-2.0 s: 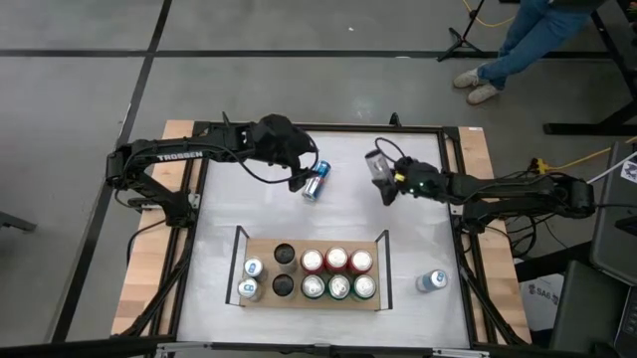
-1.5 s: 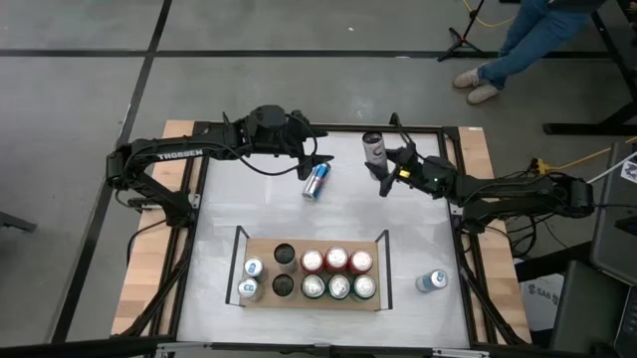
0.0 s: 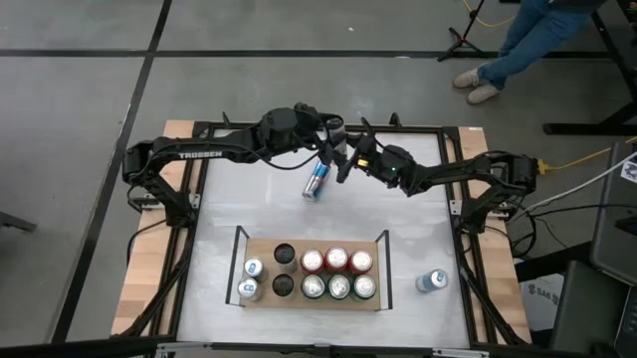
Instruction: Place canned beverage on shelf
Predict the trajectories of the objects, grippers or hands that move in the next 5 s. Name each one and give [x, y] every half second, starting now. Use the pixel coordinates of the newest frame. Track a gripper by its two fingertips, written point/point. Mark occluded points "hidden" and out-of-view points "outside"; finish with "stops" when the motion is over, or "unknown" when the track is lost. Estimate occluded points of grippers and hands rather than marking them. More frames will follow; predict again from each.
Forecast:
silver can with black lid: [337, 140] [337, 139] [337, 139] [337, 139] [332, 139] [320, 137] [306, 143] [295, 171] [288, 218] [286, 231] [286, 236]
robot's left gripper: [334, 116]/[347, 134] [332, 113]/[346, 130] [333, 115]/[344, 129] [334, 117]/[344, 129] [335, 117]/[344, 130] [323, 112]/[332, 125] [300, 115]/[309, 129] [293, 146]/[301, 162] [289, 195]/[294, 211] [288, 214]/[292, 231] [288, 220]/[292, 237]
robot's right gripper: [326, 145]/[335, 133] [327, 142]/[337, 131] [327, 144]/[337, 132] [327, 144]/[337, 133] [327, 145]/[337, 133] [325, 151]/[340, 133] [333, 149]/[348, 131] [341, 146]/[357, 127] [341, 151]/[355, 130] [338, 159]/[349, 137] [338, 159]/[349, 137]

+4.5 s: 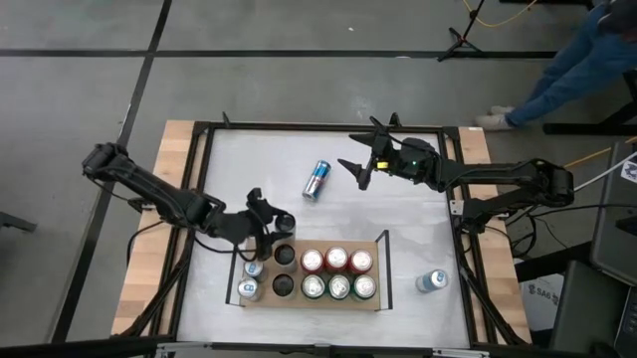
robot's left gripper: [288, 214]/[291, 230] [288, 220]/[292, 237] [288, 220]/[292, 238] [288, 220]/[291, 239] [288, 220]/[291, 239] [288, 220]/[291, 239] [288, 220]/[292, 240] [288, 219]/[292, 241] [292, 217]/[297, 240] [297, 211]/[302, 232] [302, 184]/[311, 202]
robot's right gripper: [338, 159]/[349, 137] [338, 159]/[349, 137] [331, 173]/[337, 150] [311, 190]/[315, 167] [293, 203]/[293, 180] [285, 214]/[286, 191] [286, 219]/[286, 196] [286, 220]/[285, 197] [286, 221]/[285, 198] [291, 210]/[290, 188] [314, 178]/[318, 155]

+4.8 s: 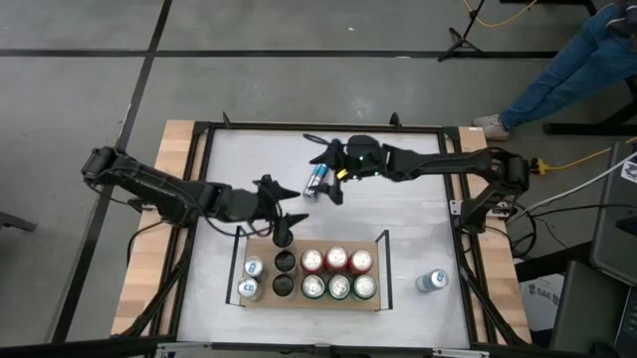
blue and silver can: [317, 180] [317, 180] [317, 180] [317, 180] [317, 180] [318, 180] [320, 181] [326, 184] [333, 188] stops
robot's left gripper: [301, 195]/[309, 215] [299, 162]/[310, 177] [296, 152]/[308, 165] stops
robot's right gripper: [307, 188]/[309, 164] [326, 169]/[329, 145] [326, 182]/[321, 159] [320, 186]/[314, 164] [323, 190]/[317, 168] [327, 192]/[322, 171] [331, 192]/[326, 171] [332, 191]/[326, 169] [343, 195]/[334, 175] [347, 196]/[338, 176] [345, 194]/[340, 179]

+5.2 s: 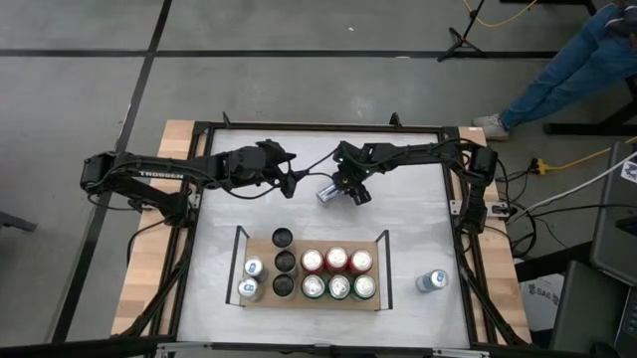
blue and silver can: [334, 190] [325, 196] [314, 191] [305, 192] [308, 197] [312, 200] [313, 201] [313, 201] [316, 203] [321, 205] [324, 206]
robot's left gripper: [297, 156]/[308, 170] [302, 154]/[311, 173] [302, 156]/[306, 179] [286, 150]/[290, 174] [290, 163]/[288, 189] [292, 171]/[289, 197] [301, 180]/[296, 206] [310, 184]/[305, 209] [315, 188]/[310, 212] [315, 188]/[310, 213] [317, 196]/[311, 221]
robot's right gripper: [345, 193]/[340, 180] [334, 200]/[330, 188] [319, 198]/[317, 186] [310, 200]/[306, 190] [317, 205]/[307, 197] [323, 208]/[312, 202] [323, 208]/[312, 202] [323, 208]/[312, 202] [323, 208]/[312, 202] [331, 211]/[318, 206] [336, 213]/[322, 209]

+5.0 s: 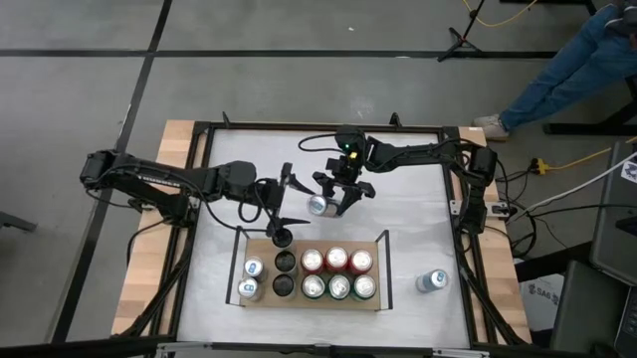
blue and silver can: [324, 206] [324, 206] [324, 206] [324, 207] [324, 207] [324, 207] [322, 203] [317, 195] [312, 186] [300, 181] [277, 181]
robot's left gripper: [317, 196]/[311, 221] [324, 195]/[320, 220] [326, 194]/[321, 220] [326, 195]/[322, 217] [326, 196]/[322, 215] [325, 196]/[322, 214] [325, 193]/[323, 212] [321, 181]/[321, 200] [317, 173]/[319, 191] [295, 161]/[298, 179] [273, 163]/[276, 179]
robot's right gripper: [336, 213]/[322, 209] [336, 213]/[322, 209] [336, 213]/[322, 209] [336, 213]/[322, 209] [337, 213]/[323, 209] [338, 213]/[321, 208] [335, 208]/[319, 202] [335, 194]/[320, 189] [332, 179]/[320, 173] [331, 167]/[321, 160] [329, 166]/[320, 159]

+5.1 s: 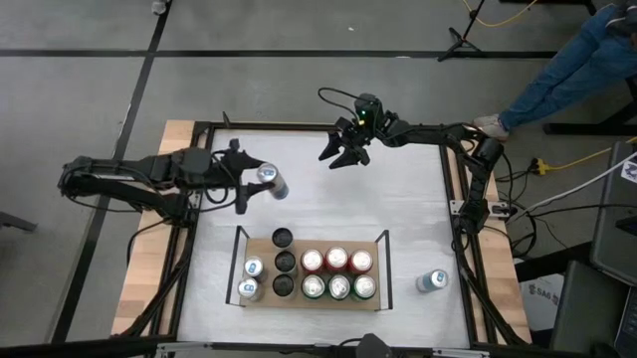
blue and silver can: [273, 181] [268, 191] [265, 199] [262, 209] [259, 220] [257, 232] [258, 238] stops
robot's left gripper: [272, 165]/[275, 181] [267, 174]/[270, 190] [266, 184]/[270, 199] [262, 191]/[265, 206] [258, 202]/[261, 216] [257, 218]/[260, 233] [259, 227]/[262, 243] stops
robot's right gripper: [329, 166]/[320, 159] [329, 166]/[320, 159] [329, 166]/[319, 159] [329, 166]/[319, 159] [329, 166]/[319, 159] [325, 170]/[316, 162] [313, 192]/[304, 182] [311, 201]/[301, 190] [296, 193]/[289, 181] [276, 200]/[276, 181] [271, 211]/[271, 190]

